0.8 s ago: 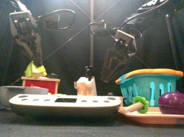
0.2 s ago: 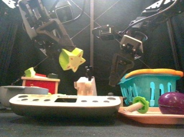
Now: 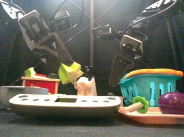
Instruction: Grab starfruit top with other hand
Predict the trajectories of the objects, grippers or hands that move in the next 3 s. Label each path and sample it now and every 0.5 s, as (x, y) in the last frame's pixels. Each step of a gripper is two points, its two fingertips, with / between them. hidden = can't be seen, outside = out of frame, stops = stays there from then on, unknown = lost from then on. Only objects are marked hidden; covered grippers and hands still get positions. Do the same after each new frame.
green toy starfruit half: (70, 73) (78, 81) (86, 86) (90, 88) stops
left gripper: (71, 65)/(63, 69) (80, 73)/(72, 77) (84, 65)/(80, 76) (61, 46)/(64, 61) (42, 41)/(47, 54) (39, 46)/(43, 58) (35, 51)/(39, 61)
right gripper: (111, 85)/(114, 86) (111, 85)/(114, 86) (111, 85)/(114, 86) (100, 69)/(104, 73) (92, 65)/(98, 69) (92, 76)/(98, 78) (92, 88)/(98, 86)

